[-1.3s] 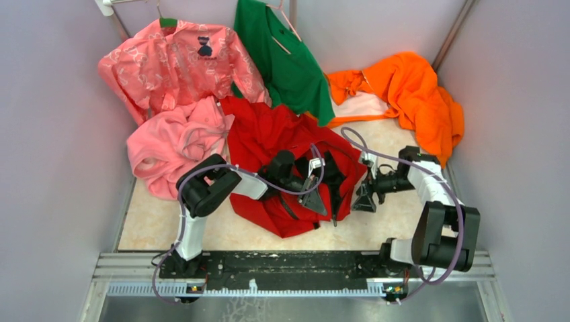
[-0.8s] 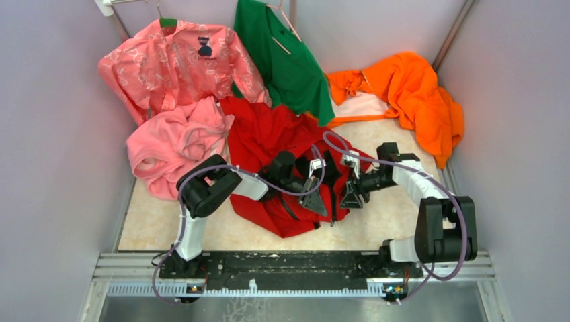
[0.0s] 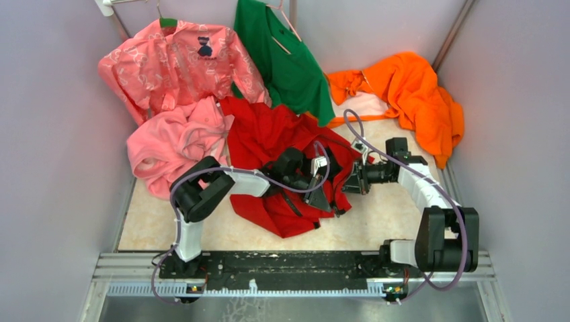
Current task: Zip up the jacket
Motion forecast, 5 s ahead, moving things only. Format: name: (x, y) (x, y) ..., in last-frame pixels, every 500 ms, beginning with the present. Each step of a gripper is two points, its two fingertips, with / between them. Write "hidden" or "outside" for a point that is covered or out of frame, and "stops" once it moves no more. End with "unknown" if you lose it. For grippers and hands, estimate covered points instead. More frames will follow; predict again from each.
robot's right gripper: (337, 189)/(337, 189) (342, 192)/(345, 186) (353, 191)/(358, 174) (335, 222)/(331, 210) (339, 228)/(335, 220) (340, 231)/(337, 223) (341, 232)/(339, 226) (329, 223)/(328, 216) (329, 210)/(328, 205) (341, 173)/(343, 169) (351, 166)/(365, 159)

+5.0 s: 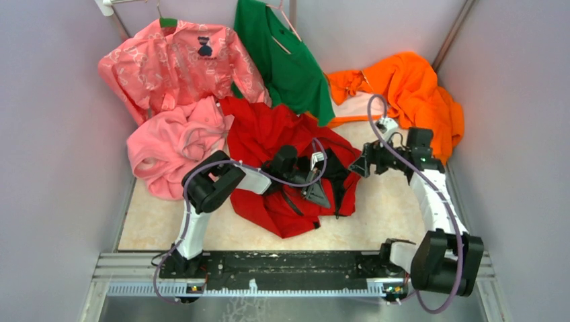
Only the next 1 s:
robot's left gripper: (330, 206)/(330, 206) (329, 207)/(329, 207) (329, 194)/(329, 194)
robot's right gripper: (350, 166)/(364, 159) (350, 162)/(350, 162) (337, 140)/(337, 140)

